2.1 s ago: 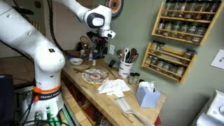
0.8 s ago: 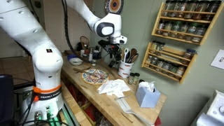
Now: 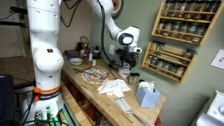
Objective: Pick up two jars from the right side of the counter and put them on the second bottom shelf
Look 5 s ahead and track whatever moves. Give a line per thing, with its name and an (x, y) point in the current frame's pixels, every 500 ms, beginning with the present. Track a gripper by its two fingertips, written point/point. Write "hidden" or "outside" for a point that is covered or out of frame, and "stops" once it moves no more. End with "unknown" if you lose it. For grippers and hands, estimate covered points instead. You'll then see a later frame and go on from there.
glass spice jar with black lid: (131, 78) (131, 78) (131, 78) (131, 78) (131, 78) (131, 78) (131, 78) (131, 78) (131, 79) (132, 78) (130, 74)
gripper: (130, 70)/(123, 66) (132, 72)/(124, 68) (132, 72)/(125, 68) (134, 75)/(126, 71) (134, 76)/(126, 72) (134, 77)/(126, 73) (134, 78)/(127, 74) (134, 78)/(129, 75) (134, 79)/(130, 77) (135, 79)/(131, 76) (133, 73)/(129, 71)

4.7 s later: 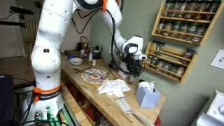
glass spice jar with black lid: (132, 77) (130, 72) (137, 65) (143, 59) (149, 55) (155, 51) (161, 47) (170, 45) (176, 48) (178, 51) (178, 52)
gripper: (135, 77)/(131, 75) (133, 72)/(128, 70) (139, 66)/(133, 64) (147, 58)/(141, 56) (159, 49)/(152, 47) (163, 44)/(156, 43) (166, 43)/(158, 42) (175, 42)/(167, 41) (181, 46)/(174, 44) (184, 49)/(176, 47) (182, 52)/(174, 50)

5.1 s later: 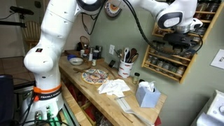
gripper: (182, 52)/(174, 50) (184, 51)/(176, 50) (183, 51)/(175, 50) (185, 54)/(173, 52) (182, 54)/(168, 51) (173, 50)/(159, 46) (159, 54)/(147, 50) (147, 65)/(137, 60) (142, 70)/(134, 66) (142, 71)/(134, 66) (142, 77)/(134, 72)

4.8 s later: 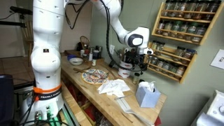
black-lidded jar of green herbs: (140, 86) (140, 86) (140, 86) (140, 86) (140, 86) (143, 82) (150, 69) (156, 59) (159, 52) (161, 48) (165, 45)
gripper: (142, 74)/(134, 70) (143, 79)/(135, 75) (146, 82)/(138, 78) (147, 84)/(138, 79) (144, 85)/(139, 81) (146, 82)/(141, 79) (155, 66)/(149, 63) (161, 55)/(154, 53) (166, 43)/(158, 42) (168, 40)/(160, 39) (172, 37)/(164, 37)

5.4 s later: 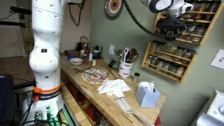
black-lidded jar of green herbs: (168, 45) (172, 47) (172, 49) (172, 50) stops
gripper: (175, 40)/(167, 39) (178, 43)/(170, 43) (178, 45)/(170, 44) (176, 47)/(169, 46) (178, 48)/(169, 46) (180, 46)/(168, 45) (177, 47)/(164, 45) (175, 51)/(165, 48) (170, 53)/(168, 53) (173, 51)/(173, 51) (175, 49)/(175, 49)

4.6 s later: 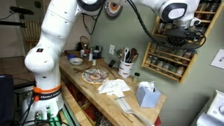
gripper: (174, 51)/(174, 51) (175, 49)/(175, 49) (175, 48)/(175, 48) (169, 50)/(169, 50) (169, 51)/(169, 51) (166, 48)/(166, 47) (166, 47)/(166, 47) (169, 49)/(168, 49) (169, 49)/(169, 49) (166, 49)/(166, 49) (161, 47)/(161, 47)

